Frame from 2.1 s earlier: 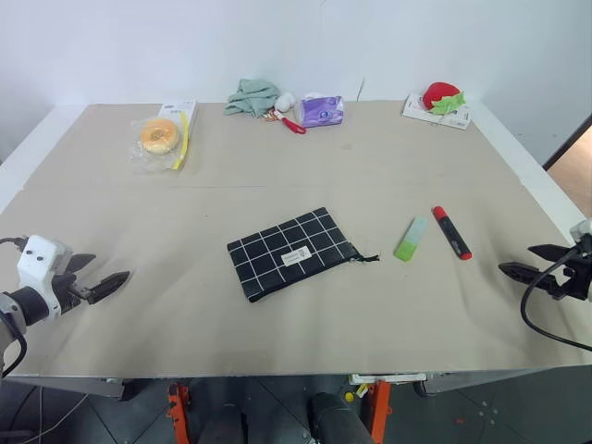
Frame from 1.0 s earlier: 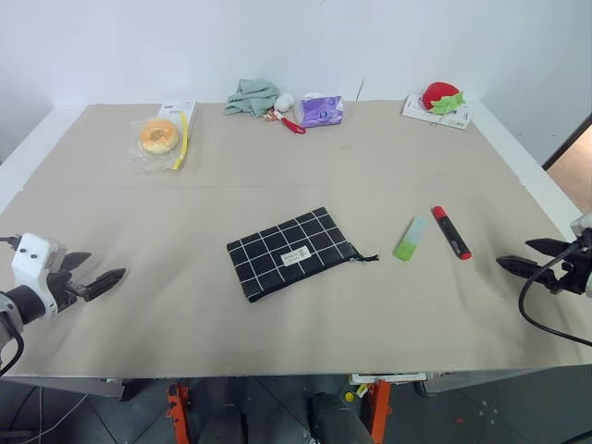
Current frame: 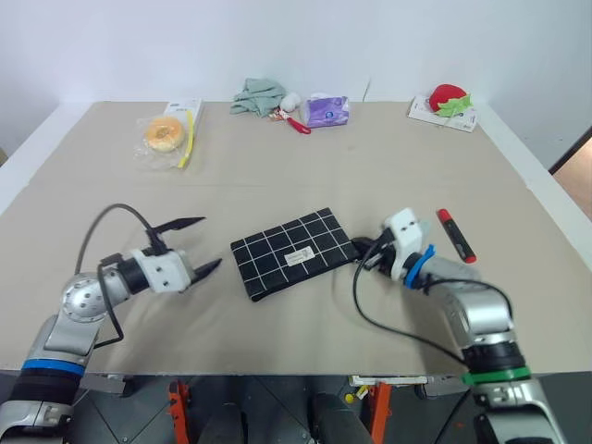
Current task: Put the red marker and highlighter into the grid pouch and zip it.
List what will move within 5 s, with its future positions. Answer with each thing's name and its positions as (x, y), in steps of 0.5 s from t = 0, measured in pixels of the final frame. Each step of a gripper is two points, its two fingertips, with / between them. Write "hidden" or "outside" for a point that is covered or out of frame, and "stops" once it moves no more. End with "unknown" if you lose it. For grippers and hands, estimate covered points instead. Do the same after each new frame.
black grid pouch: (293, 253) (289, 254) (289, 254) (289, 254) (288, 253) (288, 245) (288, 243) (289, 243) (290, 243) (294, 242) (296, 241)
left gripper: (205, 217)/(222, 259) (229, 236)/(235, 277) (238, 247)/(240, 286) (253, 252)/(249, 286) (273, 249)/(265, 275) (278, 260)/(276, 265) (279, 258)/(277, 264) (280, 258)/(278, 264) (281, 258)/(279, 263) (284, 257)/(283, 263) (287, 256)/(285, 262)
right gripper: (352, 240)/(352, 246) (337, 247)/(336, 252) (328, 252)/(326, 256) (327, 250)/(325, 253) (327, 249)/(325, 253) (328, 249)/(327, 253) (349, 232)/(334, 244) (351, 243)/(330, 262) (328, 257)/(324, 264) (307, 259)/(302, 266) (376, 216)/(354, 224)

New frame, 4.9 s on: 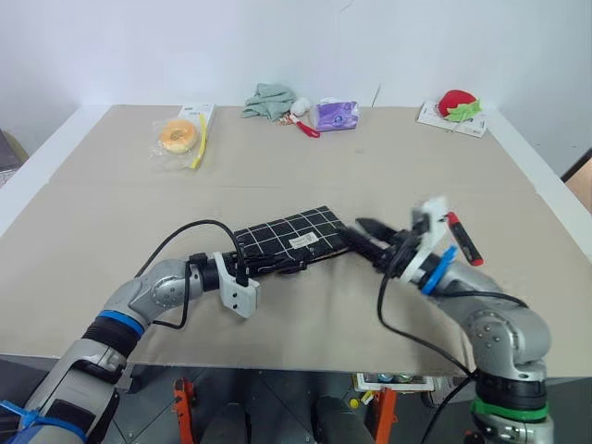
black grid pouch: (295, 241) (300, 241) (300, 241) (300, 240) (303, 236) (310, 234) (319, 237) (317, 231) (317, 223) stops
red-capped black marker: (463, 239) (466, 240) (466, 240) (466, 219) (384, 247) (381, 251) hidden hidden hidden hidden hidden
left gripper: (286, 256)/(284, 262) (290, 257)/(288, 263) (290, 257)/(288, 263) (290, 256)/(288, 261) (293, 252)/(291, 257) (299, 250)/(297, 255) (308, 249)/(306, 254) (306, 242)/(306, 247) (306, 229)/(307, 234) stops
right gripper: (356, 219)/(337, 229) (453, 204)/(425, 204) (473, 241)/(456, 246) (476, 229)/(465, 234) (407, 247)/(400, 262) (400, 249)/(395, 263) (331, 244)/(330, 253) (361, 225)/(350, 234) (438, 192)/(405, 197) (442, 235)/(413, 239) (427, 240)/(394, 243)

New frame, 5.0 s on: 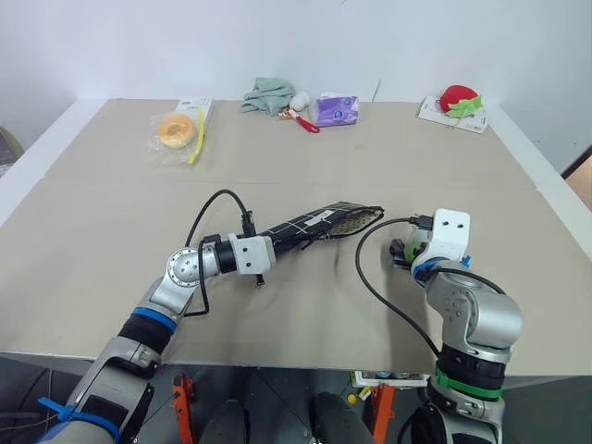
black grid pouch: (317, 226) (317, 226) (318, 226) (319, 226) (327, 230) (327, 230) (328, 230) (329, 230) (330, 230) (332, 231) (327, 242)
green highlighter: (419, 241) (412, 228) (393, 212) (376, 228) (345, 232) hidden hidden hidden hidden hidden hidden
left gripper: (306, 233)/(307, 238) (306, 233)/(307, 238) (307, 233)/(308, 238) (308, 233)/(309, 238) (312, 237)/(313, 241) (312, 235)/(313, 240) (314, 235)/(315, 240) (315, 235)/(316, 240) (316, 234)/(317, 239) (313, 233)/(317, 246) (301, 232)/(312, 268)
right gripper: (427, 240)/(394, 243) (417, 237)/(404, 243) (408, 208)/(397, 228) (387, 219)/(382, 240) (342, 220)/(337, 242) (339, 185)/(333, 235) (320, 206)/(314, 257) (314, 237)/(313, 250) (327, 227)/(327, 233) (374, 198)/(367, 209) (405, 186)/(386, 207)

